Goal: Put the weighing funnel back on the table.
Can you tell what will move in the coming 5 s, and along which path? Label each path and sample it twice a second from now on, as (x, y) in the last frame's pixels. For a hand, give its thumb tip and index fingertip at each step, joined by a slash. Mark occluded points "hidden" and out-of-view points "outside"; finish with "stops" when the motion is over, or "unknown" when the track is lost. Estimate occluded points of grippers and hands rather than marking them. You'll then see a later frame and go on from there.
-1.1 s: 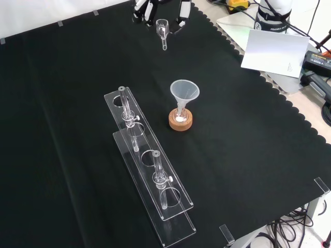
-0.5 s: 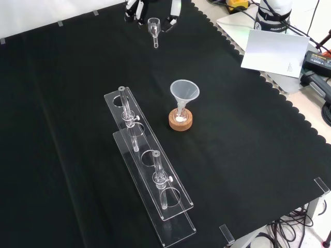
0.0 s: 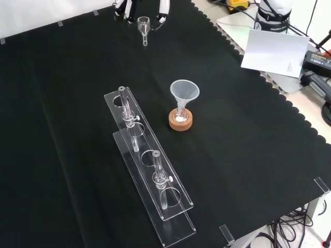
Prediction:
glass weighing funnel: (144, 28) (135, 34) (125, 39) (120, 51) (118, 67) (119, 75) (121, 85) (119, 91) (118, 96) (118, 100) (118, 101)
robot hand: (153, 29)/(130, 24) (143, 35)/(121, 31) (134, 40)/(112, 37) (129, 51)/(107, 48) (128, 65)/(106, 64) (128, 74)/(108, 73) (130, 84)/(109, 83) (128, 90)/(108, 89) (128, 93)/(107, 93) (128, 96)/(106, 97) (128, 96)/(106, 98)

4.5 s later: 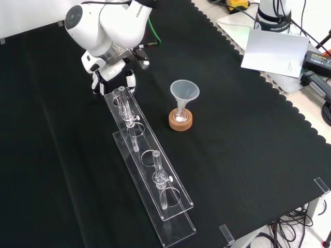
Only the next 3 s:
robot hand: (128, 96)/(106, 97) (128, 96)/(106, 98) (128, 97)/(106, 98) (128, 97)/(107, 98) (130, 98)/(106, 99) (136, 94)/(102, 97) (138, 84)/(103, 86)

